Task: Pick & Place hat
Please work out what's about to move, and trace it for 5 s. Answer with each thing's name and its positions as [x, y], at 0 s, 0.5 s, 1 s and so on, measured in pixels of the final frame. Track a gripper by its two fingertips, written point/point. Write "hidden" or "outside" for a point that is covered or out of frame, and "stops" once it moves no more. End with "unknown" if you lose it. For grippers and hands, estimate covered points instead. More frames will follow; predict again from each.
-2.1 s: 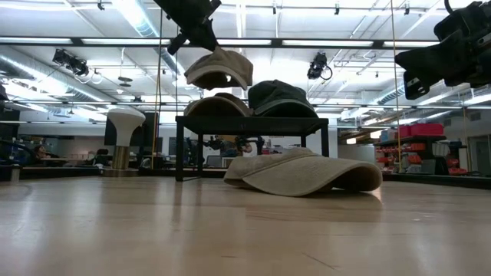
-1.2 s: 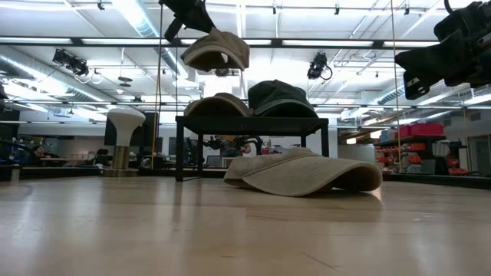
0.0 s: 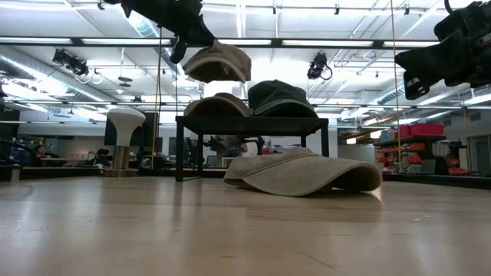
tan baseball cap: [218, 63] [219, 68] [218, 70] [218, 72] [219, 72] [223, 82] stops
robot's left gripper: [219, 42]/[219, 42] [219, 47]/[219, 48] [218, 52]/[218, 52] [218, 52]/[218, 52] [219, 50]/[219, 50] [224, 63]/[224, 63] [224, 64]/[224, 64] [224, 60]/[223, 60] [218, 64]/[218, 64] stops

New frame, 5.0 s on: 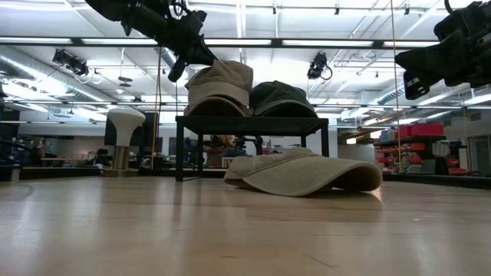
robot's left gripper: [219, 62]/[219, 63] [219, 62]/[219, 63] [220, 62]/[219, 64] [220, 59]/[216, 69] [213, 52]/[211, 64] [215, 27]/[217, 35] [229, 16]/[232, 11] [237, 13]/outside [245, 37]/[239, 27] [275, 38]/[273, 30] [294, 62]/[294, 57]

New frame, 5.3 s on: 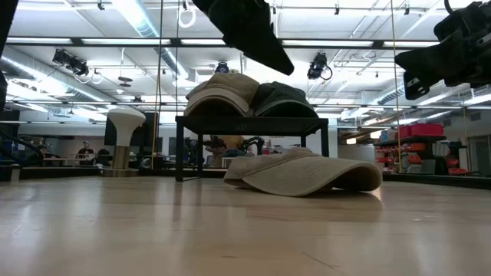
tan baseball cap: [303, 172] [303, 172] [303, 172] [303, 172] [303, 172] [305, 173] [305, 173] [305, 172] [305, 172] [307, 172] [310, 163]
robot's left gripper: [291, 73]/[291, 71] [288, 111]/[287, 114] [286, 132]/[289, 133] [284, 138]/[292, 135] [284, 144]/[293, 141] [290, 159]/[299, 158] [290, 159]/[298, 158] [291, 159]/[296, 159] [293, 160]/[295, 159] [296, 159]/[296, 159] [297, 155]/[298, 155]

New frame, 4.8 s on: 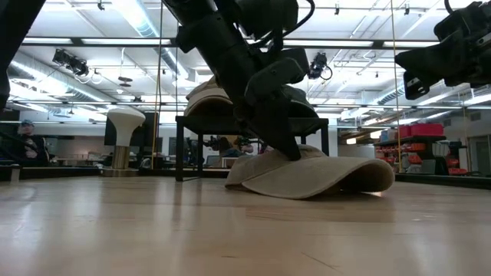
tan baseball cap: [309, 172] [310, 139] [302, 69] [276, 21] [245, 11] [235, 15] [224, 33] [220, 47] [218, 58] [219, 68] [221, 77]
robot's left gripper: [297, 159]/[297, 159] [296, 119]/[297, 119] [285, 45]/[285, 45] outside outside outside [214, 21]/[214, 21] [210, 32]/[210, 32] [207, 44]/[207, 44] [210, 54]/[210, 54] [213, 62]/[213, 62]

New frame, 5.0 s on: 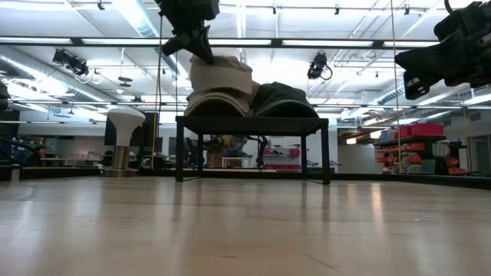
tan baseball cap: [221, 77] [218, 85] [218, 87] [219, 87] stops
robot's left gripper: [213, 62]/[213, 62] [210, 74]/[210, 75] [210, 74]/[210, 74] [211, 74]/[211, 74] [214, 72]/[213, 73] [215, 75]/[215, 75] [215, 77]/[215, 77] [214, 76]/[213, 77] [218, 73]/[214, 79] [219, 68]/[214, 76] [211, 44]/[208, 50]

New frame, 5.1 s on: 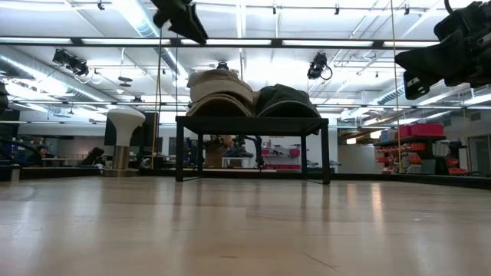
robot's left gripper: [209, 39]/[207, 44] [200, 33]/[200, 32] [197, 33]/[197, 33] [195, 68]/[195, 68] [194, 86]/[193, 86] [163, 99]/[163, 98] [139, 106]/[139, 106] [131, 108]/[131, 108] [125, 106]/[125, 106] [123, 95]/[123, 95] [122, 75]/[122, 75]

